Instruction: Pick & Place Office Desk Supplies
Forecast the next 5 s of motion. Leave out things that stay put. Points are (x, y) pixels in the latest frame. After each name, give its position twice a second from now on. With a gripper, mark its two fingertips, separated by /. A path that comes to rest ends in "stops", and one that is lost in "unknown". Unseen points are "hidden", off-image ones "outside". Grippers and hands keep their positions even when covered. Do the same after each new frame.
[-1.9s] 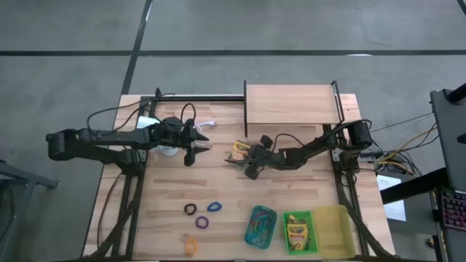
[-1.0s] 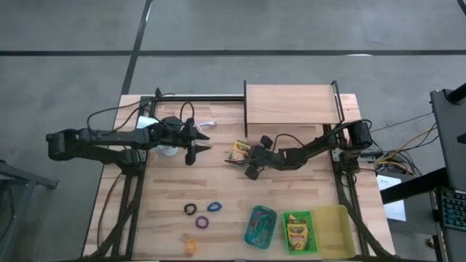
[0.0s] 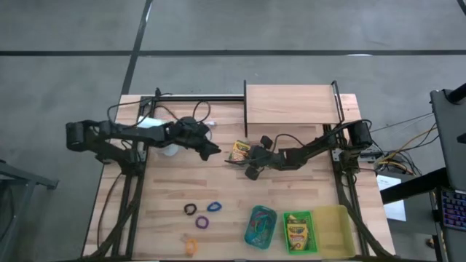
robot's left gripper: (218, 148)/(221, 151) (225, 150)/(229, 153) (225, 147)/(229, 149) (230, 145)/(234, 148) (229, 150)/(234, 152) (230, 147)/(235, 149) (232, 144)/(236, 147) (232, 143)/(236, 144) (234, 143)/(238, 146) (234, 144)/(238, 146) (236, 149)/(241, 151)

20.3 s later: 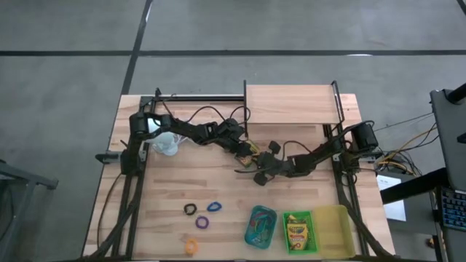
small yellow and green crayon box: (247, 154) (248, 153) (248, 153) (248, 153) (248, 154) (253, 150) (250, 165) (249, 181) (258, 191) (269, 203) (272, 208)
robot's left gripper: (247, 154)/(251, 156) (248, 154)/(251, 155) (247, 153)/(250, 154) (247, 153)/(250, 154) (248, 153)/(251, 155) (253, 149)/(254, 152) (250, 160)/(248, 165) (252, 176)/(248, 182) (256, 197)/(252, 203) (270, 203)/(267, 210) (271, 205)/(269, 212)
robot's right gripper: (251, 159)/(252, 156) (251, 159)/(252, 156) (251, 158)/(252, 155) (261, 160)/(262, 158) (275, 163)/(276, 160) (280, 161)/(281, 158) (280, 161)/(281, 158) (282, 153)/(283, 150) stops

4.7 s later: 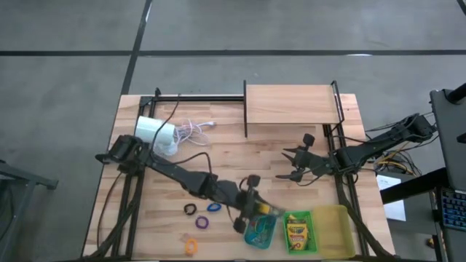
small yellow and green crayon box: (270, 210) (274, 207) (284, 213) (290, 215) (296, 217) (297, 217) (298, 217) (298, 213) (294, 203) (291, 193) (288, 186)
robot's left gripper: (272, 206)/(270, 213) (273, 205)/(271, 213) (284, 212)/(284, 218) (291, 224)/(290, 230) (297, 226)/(297, 232) (297, 214)/(297, 220) (295, 216)/(296, 223) (296, 215)/(296, 225) (296, 224)/(295, 235) (297, 225)/(296, 236) (296, 220)/(294, 231)

